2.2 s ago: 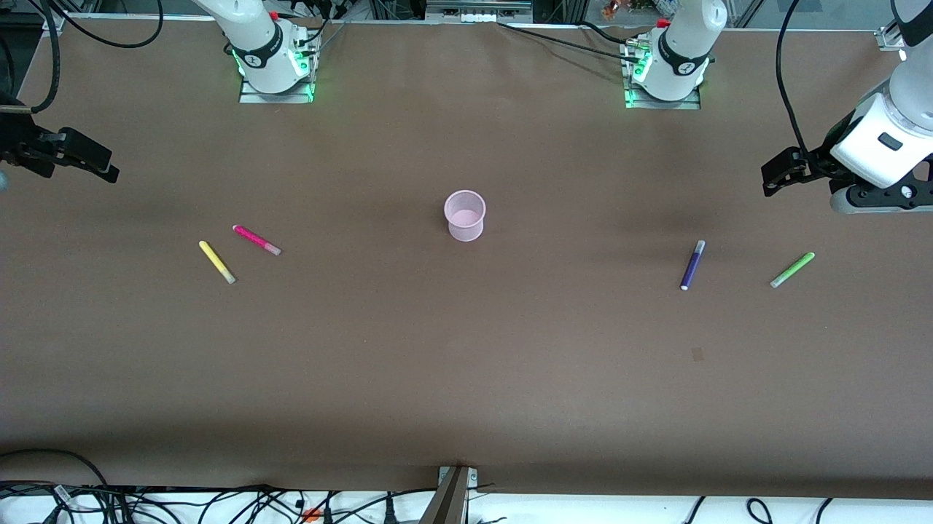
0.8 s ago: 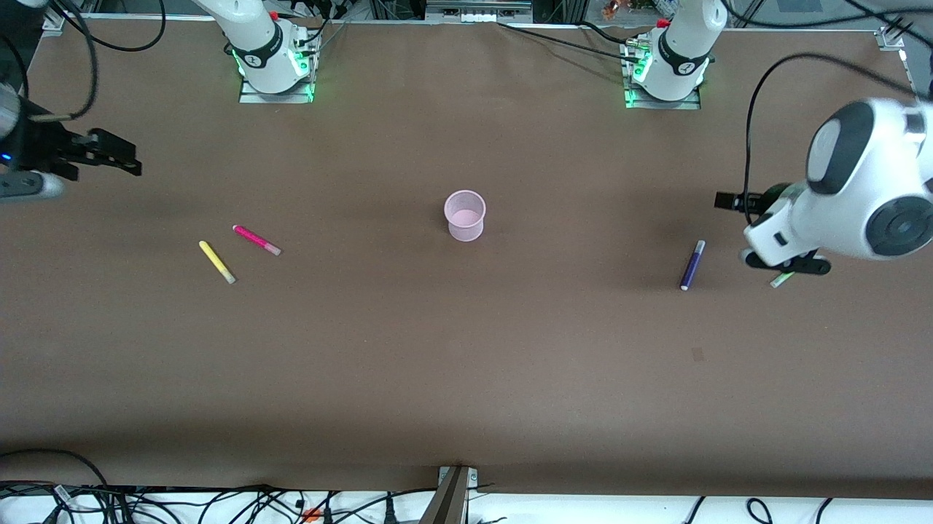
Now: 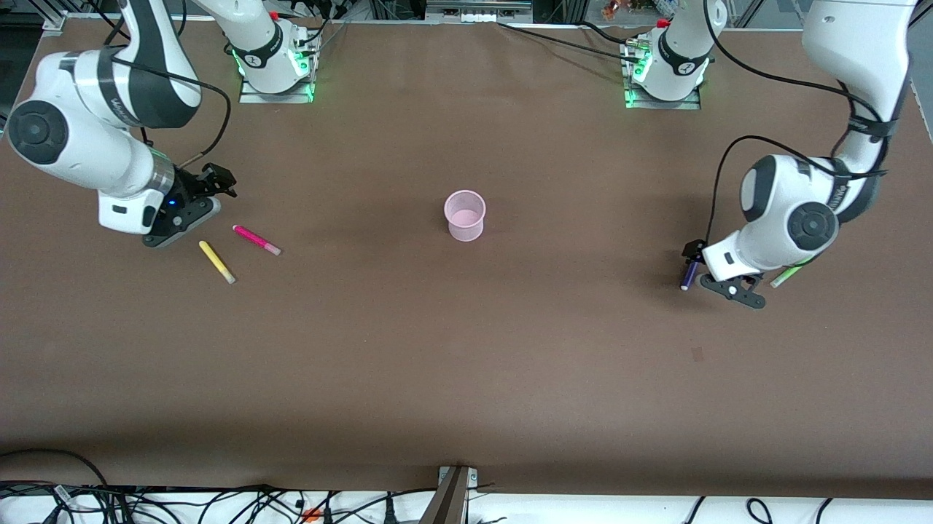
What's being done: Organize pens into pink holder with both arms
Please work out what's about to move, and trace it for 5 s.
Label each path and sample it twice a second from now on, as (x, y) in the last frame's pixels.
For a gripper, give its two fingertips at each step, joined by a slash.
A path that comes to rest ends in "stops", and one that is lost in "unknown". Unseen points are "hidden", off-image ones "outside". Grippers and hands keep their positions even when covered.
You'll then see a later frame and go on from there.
purple pen: (692, 265) hidden hidden hidden hidden hidden (471, 207) (444, 206) (445, 207) (447, 209) (453, 213)
robot's left gripper: (689, 260)/(726, 276) (674, 267)/(708, 287) (679, 277)/(697, 288) (682, 283)/(689, 287) (655, 263)/(661, 269) (550, 231)/(555, 237) (448, 207)/(452, 215) (430, 206)/(433, 215) (432, 210)/(434, 218) (429, 202)/(433, 218) (441, 185)/(455, 225)
robot's right gripper: (192, 219)/(231, 195) (214, 231)/(245, 202) (223, 242)/(250, 212) (224, 250)/(249, 221) (234, 252)/(250, 234) (238, 250)/(251, 233) (240, 246)/(253, 230) (243, 245)/(252, 234) (247, 244)/(251, 239) (243, 251)/(248, 246) (221, 243)/(226, 237)

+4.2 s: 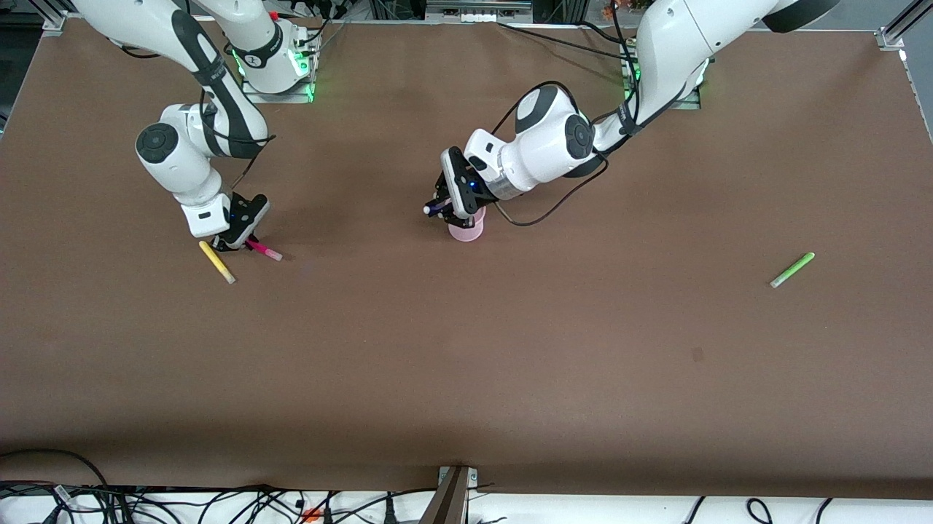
purple pen: (443, 207) (449, 211) (455, 214) stops
pink pen: (259, 247) (268, 244) (277, 240) (301, 233) (356, 219) (410, 205) (430, 197) (434, 193) (439, 193) (442, 200) (452, 208)
robot's left gripper: (430, 207)/(432, 214) (430, 198)/(439, 226) (464, 176)/(478, 217) (565, 195)/(584, 230) (656, 218)/(687, 247) (720, 220)/(769, 246) (805, 205)/(872, 223) (813, 200)/(879, 203) (799, 179)/(861, 180) (791, 177)/(853, 180) (791, 175)/(853, 177)
robot's right gripper: (248, 249)/(252, 243) (233, 251)/(238, 245) (211, 239)/(216, 232) (295, 230)/(302, 224) (380, 233)/(386, 227) (414, 211)/(418, 205) (427, 199)/(430, 193) (428, 200)/(430, 195) (434, 197)/(436, 192) (438, 205)/(440, 200) (440, 209)/(443, 202)

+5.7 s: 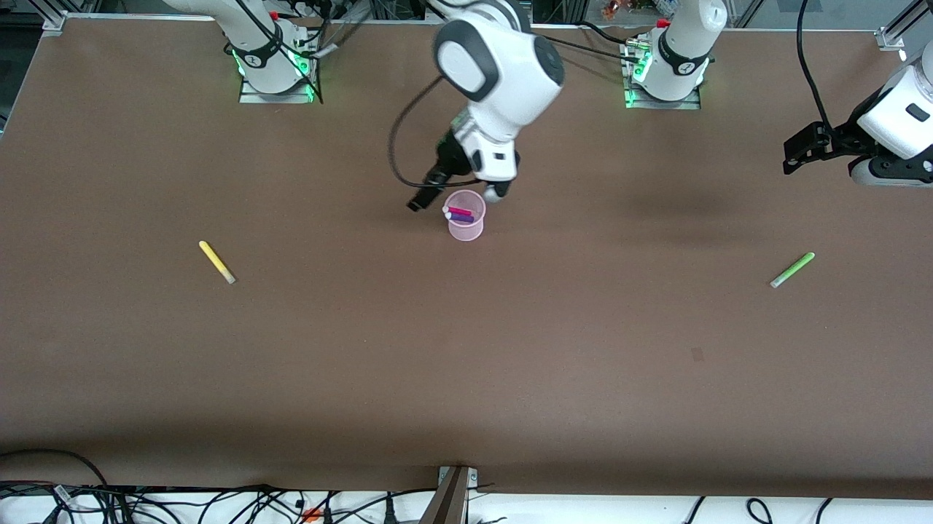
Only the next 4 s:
robot's right gripper: (409, 207)/(427, 180) (244, 200)/(296, 173) (119, 203)/(183, 188) (89, 207)/(146, 201) (93, 210)/(150, 207) stops

